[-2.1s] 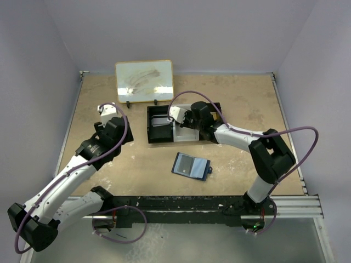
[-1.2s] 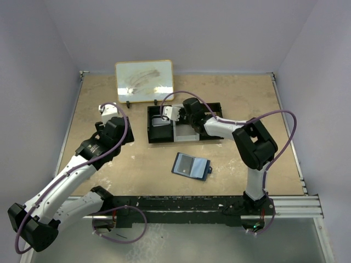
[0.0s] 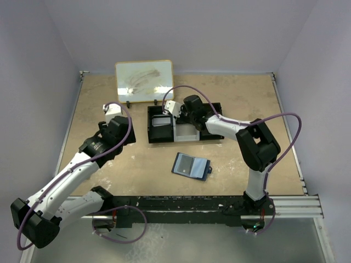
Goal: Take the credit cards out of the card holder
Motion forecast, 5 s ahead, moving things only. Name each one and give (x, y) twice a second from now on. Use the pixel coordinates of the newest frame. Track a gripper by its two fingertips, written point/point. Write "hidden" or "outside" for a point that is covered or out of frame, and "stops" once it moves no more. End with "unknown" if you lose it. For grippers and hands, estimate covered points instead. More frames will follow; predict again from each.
blue card holder: (191, 166) (191, 166) (191, 166) (191, 166) (190, 166) (189, 166) (187, 165) (183, 164) stops
black credit card: (185, 164) (185, 164) (185, 164) (185, 164) (184, 164) (183, 164) (181, 163) (177, 163) stops
robot's left gripper: (114, 136)/(130, 133) (114, 136)/(130, 133) (114, 135)/(129, 133) (113, 135)/(129, 132) (113, 135)/(129, 132) (113, 135)/(129, 133) (116, 136)/(132, 134) (145, 151)/(156, 150) (140, 149)/(149, 145) (134, 153)/(144, 149) (142, 155)/(152, 151)
robot's right gripper: (186, 115)/(187, 111) (185, 109)/(190, 105) (179, 147)/(189, 146) (182, 160)/(192, 161) (179, 161)/(191, 162) (179, 160)/(190, 162) (178, 160)/(187, 162) (175, 159)/(183, 161) (171, 158)/(183, 159) (171, 159)/(183, 159) (170, 160)/(180, 159)

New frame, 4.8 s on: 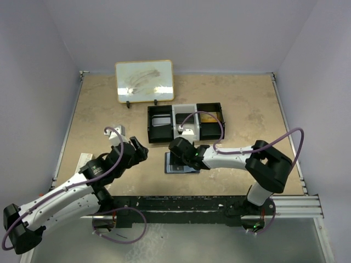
robot's left gripper: (136, 153)/(147, 150) (154, 162)/(164, 159) (164, 164)/(170, 162) (168, 164)/(172, 163) (169, 164)/(171, 163) (172, 162)/(175, 161) (149, 155)/(154, 153) (145, 159)/(151, 156) (148, 160)/(155, 157) (162, 163)/(169, 162) (168, 165)/(173, 164)
robot's right gripper: (171, 160)/(182, 160) (168, 158)/(178, 158) (168, 158)/(177, 159) (168, 158)/(177, 158) (167, 158)/(177, 159) (177, 157)/(189, 158) (172, 159)/(185, 159) (170, 158)/(183, 158) (171, 159)/(182, 158) (170, 157)/(179, 158) (168, 157)/(178, 158)

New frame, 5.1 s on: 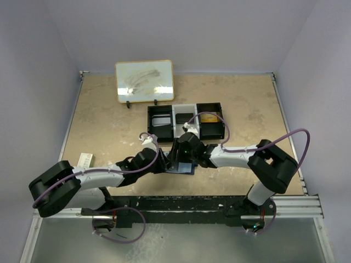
black credit card: (173, 162) (173, 162) hidden hidden hidden hidden (185, 164) stops
robot's left gripper: (169, 165)/(173, 164) (172, 163)/(172, 163) (177, 164)/(183, 164) (181, 168)/(189, 168) (180, 164)/(191, 165) (162, 162)/(173, 161) (159, 162)/(169, 161) (159, 162)/(169, 161) (165, 162)/(170, 162) stops
robot's right gripper: (168, 157)/(177, 158) (170, 158)/(181, 159) (187, 151)/(200, 154) (195, 157)/(207, 161) (192, 156)/(202, 159) (184, 159)/(188, 160) (176, 164)/(179, 165) stops

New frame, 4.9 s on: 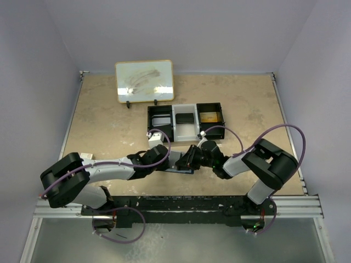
robot's left gripper: (168, 163)/(169, 162) (167, 163)/(169, 163) (167, 163)/(168, 163) (163, 164)/(166, 164) (171, 160)/(174, 160) (170, 161)/(171, 161) (170, 161)/(170, 161) (168, 161)/(169, 161) (174, 158)/(178, 158) (174, 162)/(175, 162) (174, 162)/(175, 162)
robot's right gripper: (176, 163)/(178, 164) (178, 164)/(178, 164) (179, 164)/(179, 164) (181, 165)/(181, 165) (181, 165)/(181, 165) (181, 165)/(181, 165) (178, 161)/(179, 161) stops

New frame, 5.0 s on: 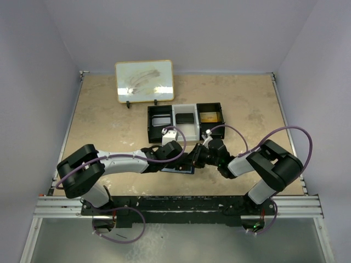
black credit card: (183, 162) (183, 160) (187, 155) (191, 145) (189, 138) (186, 130) (183, 126) (183, 124) stops
robot's left gripper: (174, 162)/(175, 162) (173, 161)/(174, 161) (169, 161)/(172, 162) (146, 149)/(159, 149) (112, 134)/(128, 131) stops
robot's right gripper: (181, 160)/(182, 161) (181, 161)/(181, 161) (186, 156)/(186, 156) (192, 145)/(192, 145) (190, 129)/(190, 129) (190, 124)/(190, 124) (186, 118)/(186, 118) (186, 109)/(186, 109) (185, 113)/(185, 113) (185, 114)/(186, 112) (184, 120)/(186, 112)

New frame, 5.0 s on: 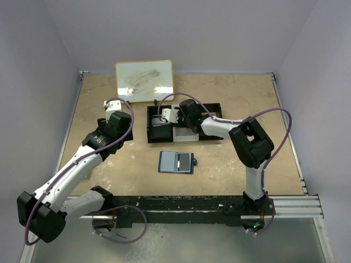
robot's left gripper: (110, 134)/(126, 132) (111, 134)/(126, 132) (118, 135)/(135, 134) (149, 147)/(162, 143) (164, 151)/(174, 148) (172, 157)/(180, 155) (173, 161)/(179, 160) (176, 162)/(178, 161) (176, 162)/(177, 162) (173, 162)/(174, 161) (176, 161)/(180, 160)
robot's right gripper: (184, 120)/(185, 112) (183, 111)/(187, 102) (186, 134)/(194, 131) (183, 157)/(188, 157) (184, 160)/(188, 160) stops

